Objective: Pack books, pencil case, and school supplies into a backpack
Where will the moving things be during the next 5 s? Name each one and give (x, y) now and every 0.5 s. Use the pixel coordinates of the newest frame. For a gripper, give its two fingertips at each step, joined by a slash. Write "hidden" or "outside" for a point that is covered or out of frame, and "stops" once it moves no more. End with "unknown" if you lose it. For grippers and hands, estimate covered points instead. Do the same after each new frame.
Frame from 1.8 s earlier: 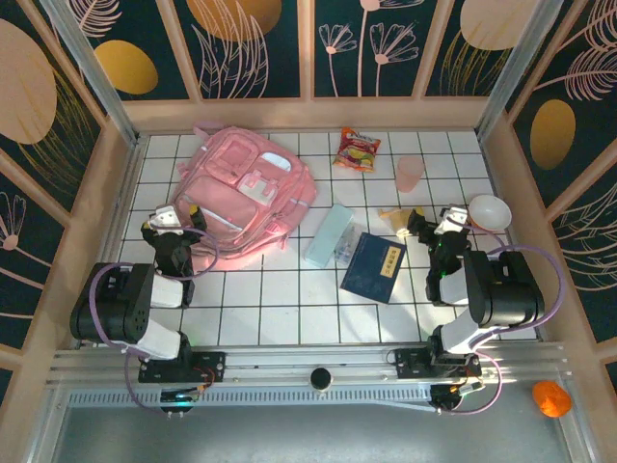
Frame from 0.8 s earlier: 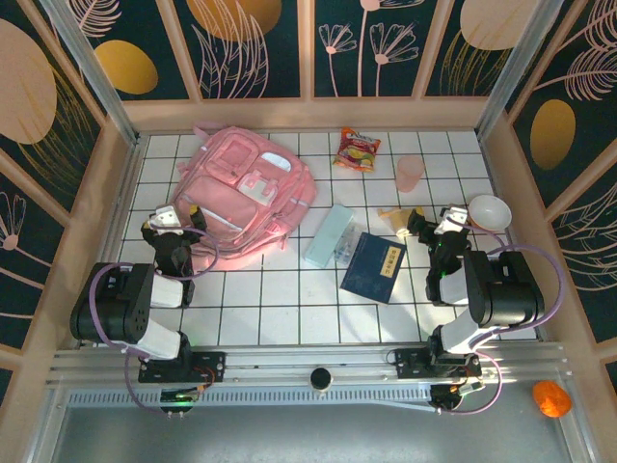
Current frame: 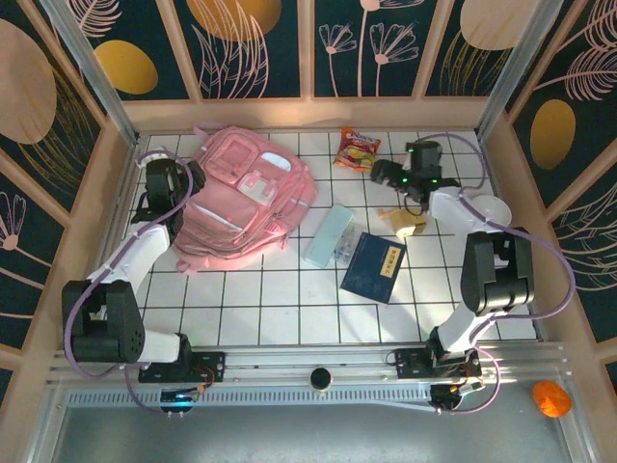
pink backpack: (244, 198) (244, 198) (248, 206) (251, 213) (254, 218) (254, 218) (252, 214) (251, 211) stops
robot's left gripper: (165, 181)/(191, 168) (206, 221)/(209, 218) (225, 245)/(229, 241) (212, 203)/(229, 206) (228, 218)/(241, 236) (233, 225)/(242, 249) (239, 233)/(244, 254) (236, 224)/(245, 254) (242, 228)/(248, 252) (247, 230)/(247, 231) (241, 208)/(241, 209)
robot's right gripper: (378, 171)/(408, 178) (279, 214)/(298, 216) (282, 223)/(302, 228) (313, 209)/(342, 212) (340, 197)/(374, 196) (334, 200)/(367, 194) (321, 212)/(350, 197) (318, 223)/(345, 205) (317, 227)/(342, 208) (312, 231)/(332, 212) (321, 225)/(334, 210)

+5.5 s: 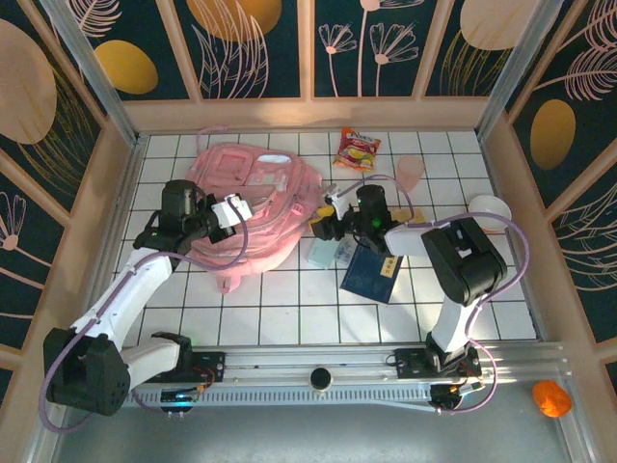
robot's left gripper: (241, 209)/(241, 210) (240, 208)/(241, 209) (237, 200)/(237, 200) (236, 190)/(237, 190) (237, 193)/(244, 196) (235, 189)/(258, 217) (241, 193)/(257, 223) (238, 202)/(252, 233) (237, 209)/(249, 241) (242, 222)/(242, 222) (237, 215)/(237, 215)
robot's right gripper: (310, 222)/(319, 210) (311, 225)/(314, 221) (305, 225)/(305, 225) (281, 238)/(281, 238) (282, 233)/(282, 233) (286, 236)/(286, 236) (288, 235)/(288, 235) (290, 235)/(290, 235) (293, 236)/(299, 232) (295, 233)/(302, 230) (301, 235)/(309, 225)

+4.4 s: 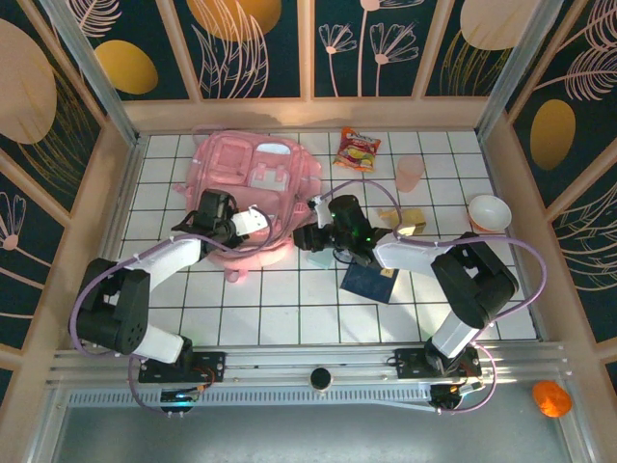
robot's left gripper: (240, 219)/(245, 230) (236, 213)/(236, 213) (239, 212)/(239, 212) (241, 210)/(241, 210) (240, 205)/(240, 205) (242, 204)/(242, 204) (247, 199)/(247, 199) (252, 201)/(252, 201) (258, 205)/(258, 205) (257, 205)/(257, 205) (258, 200)/(259, 200)
robot's right gripper: (293, 233)/(300, 230) (301, 234)/(310, 226) (298, 245)/(305, 232) (292, 247)/(297, 237) (296, 240)/(296, 240) (287, 241)/(287, 241) (247, 259)/(247, 259) (274, 237)/(282, 226) (293, 223)/(307, 208) (298, 209)/(312, 209) (290, 219)/(290, 219)

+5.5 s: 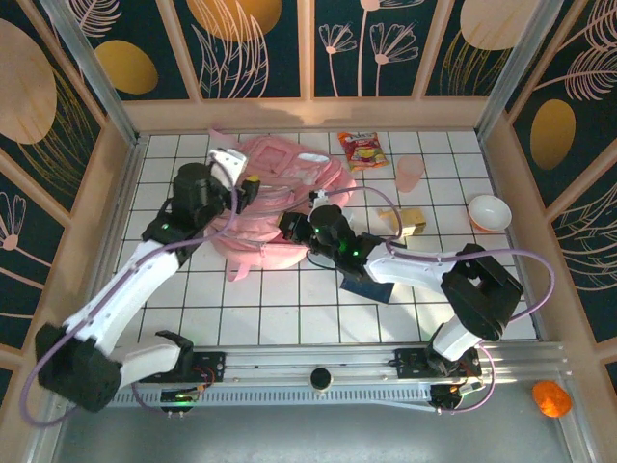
pink backpack: (276, 201) (276, 197) (275, 196) (273, 196) (273, 194) (277, 191) (273, 189) (269, 187) (270, 186) (272, 186) (278, 191)
robot's left gripper: (232, 167)/(253, 177) (228, 218)/(245, 220) (239, 231)/(250, 230) (244, 237)/(253, 236) (244, 237)/(244, 237) (245, 234)/(254, 233) (235, 230)/(249, 229) (237, 229)/(250, 228) (241, 228)/(242, 228) (244, 229)/(244, 229) (244, 233)/(245, 233)
robot's right gripper: (282, 215)/(282, 215) (275, 202)/(275, 202) (272, 200)/(272, 200) (270, 199)/(270, 199) (270, 199)/(270, 199) (282, 197)/(282, 197) (272, 193)/(272, 193) (264, 191)/(264, 191) (261, 194)/(262, 194) (276, 191)/(276, 191) (292, 193)/(292, 193)

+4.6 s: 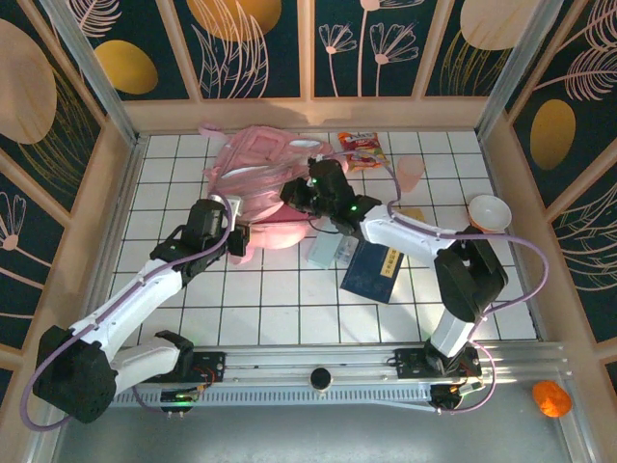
pink backpack: (274, 186) (279, 192) (282, 197) (284, 199) (284, 199) (284, 198) (284, 197) (283, 194) (285, 194) stops
robot's left gripper: (245, 231)/(245, 231) (244, 234)/(245, 234) (259, 242)/(259, 242) (269, 243)/(269, 243) (271, 244)/(271, 244) (271, 244)/(271, 244) (265, 239)/(265, 239) (257, 235)/(257, 235) (267, 235)/(267, 235) (269, 236)/(270, 236) (256, 233)/(267, 235)
robot's right gripper: (283, 189)/(283, 189) (297, 192)/(297, 192) (314, 195)/(316, 195) (322, 188)/(332, 178) (311, 204)/(324, 184) (288, 237)/(292, 216) (290, 229)/(290, 229) (318, 209)/(318, 209) (289, 244)/(291, 223) (284, 239)/(284, 235) (292, 231)/(293, 220)

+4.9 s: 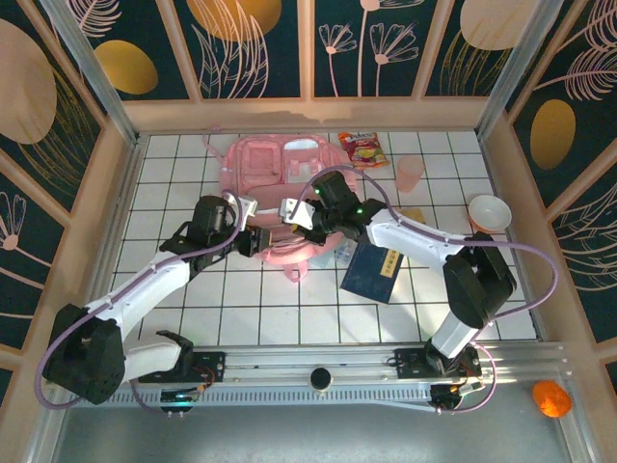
pink backpack: (287, 198) (287, 198) (287, 196) (287, 193) (288, 192) (288, 191) (302, 192) (303, 198) (296, 201) (287, 203) (274, 211)
robot's left gripper: (259, 231)/(269, 234) (239, 234)/(254, 232) (249, 234)/(263, 236) (261, 231)/(272, 237) (267, 230)/(268, 231) (266, 229)/(266, 229) (242, 222)/(242, 222) (231, 216)/(231, 216) (199, 188)/(218, 187) (188, 178)/(212, 180) (188, 180)/(212, 181)
robot's right gripper: (293, 225)/(293, 224) (285, 247)/(286, 228) (289, 236)/(289, 236) (287, 227)/(287, 226) (288, 225)/(288, 224) (289, 222)/(289, 222) (315, 214)/(315, 213) (320, 224)/(320, 223) (310, 223)/(310, 223) (269, 234)/(269, 234) (243, 252)/(243, 251)

